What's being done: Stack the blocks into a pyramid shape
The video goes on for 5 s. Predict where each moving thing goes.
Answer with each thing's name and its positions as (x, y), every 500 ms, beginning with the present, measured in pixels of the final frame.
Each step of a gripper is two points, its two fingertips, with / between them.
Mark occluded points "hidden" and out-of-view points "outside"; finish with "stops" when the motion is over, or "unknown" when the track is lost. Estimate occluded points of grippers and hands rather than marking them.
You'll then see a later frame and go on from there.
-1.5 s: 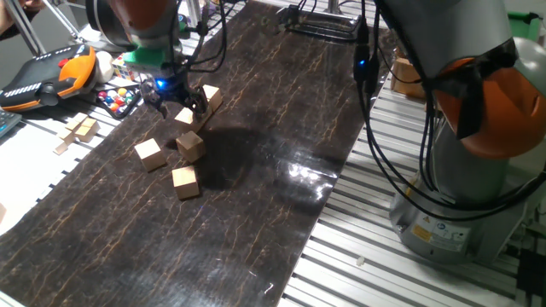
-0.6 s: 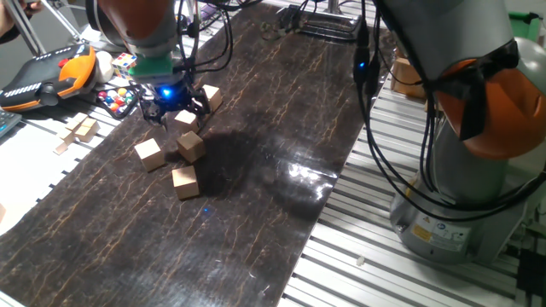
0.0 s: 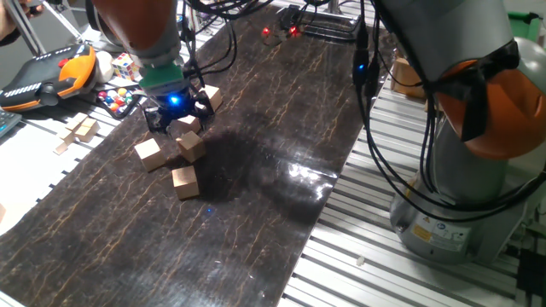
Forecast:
wooden cube: (191, 147) (191, 147) (191, 147) (192, 146) (192, 145) (189, 133) (186, 113) (191, 98) (196, 87) stops
gripper: (168, 135)/(202, 127) (170, 140)/(202, 127) (175, 146)/(204, 131) (178, 151)/(203, 133) (183, 150)/(199, 138) (178, 140)/(194, 129) (174, 122)/(193, 113) (179, 100)/(198, 95) (187, 89)/(206, 86) (188, 85)/(208, 84) (190, 84)/(209, 85)

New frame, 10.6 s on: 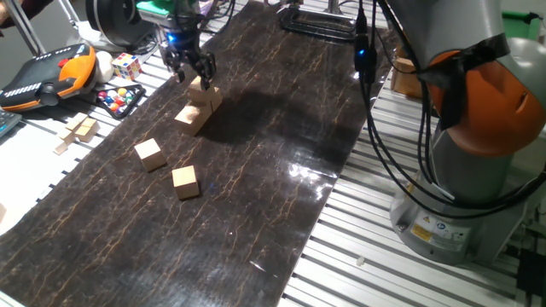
gripper: (183, 80)/(205, 87) (176, 89)/(197, 98) (169, 103)/(192, 111) (167, 109)/(192, 116) (167, 109)/(191, 116) (167, 108)/(191, 117) (168, 107)/(190, 118) (160, 114)/(178, 128) (150, 126)/(164, 142) (146, 131)/(159, 148) (145, 137)/(157, 154)

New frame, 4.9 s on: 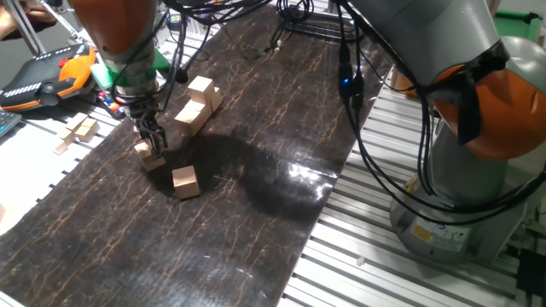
wooden cube: (150, 155) (150, 155) (150, 153) (152, 143) (157, 129) (164, 121) (172, 112) (178, 106) (182, 103) (185, 100) (187, 100)
gripper: (145, 136)/(158, 153) (144, 140)/(157, 158) (146, 144)/(156, 156) (148, 134)/(160, 145) (153, 114)/(167, 123) (161, 102)/(177, 110) (168, 99)/(185, 106) (168, 100)/(186, 105) (168, 99)/(187, 103) (176, 92)/(194, 97) (179, 92)/(196, 97)

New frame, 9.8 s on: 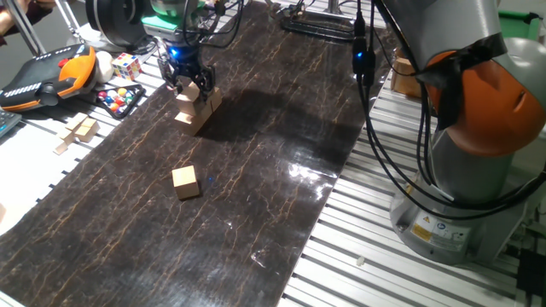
gripper: (180, 93)/(201, 100) (178, 92)/(201, 98) (172, 89)/(197, 95) (170, 99)/(196, 104) (168, 112)/(195, 116) (170, 122)/(197, 124) (171, 131)/(198, 132) (172, 133)/(198, 135) (172, 132)/(198, 135) (173, 131)/(198, 137) (169, 149)/(196, 151)

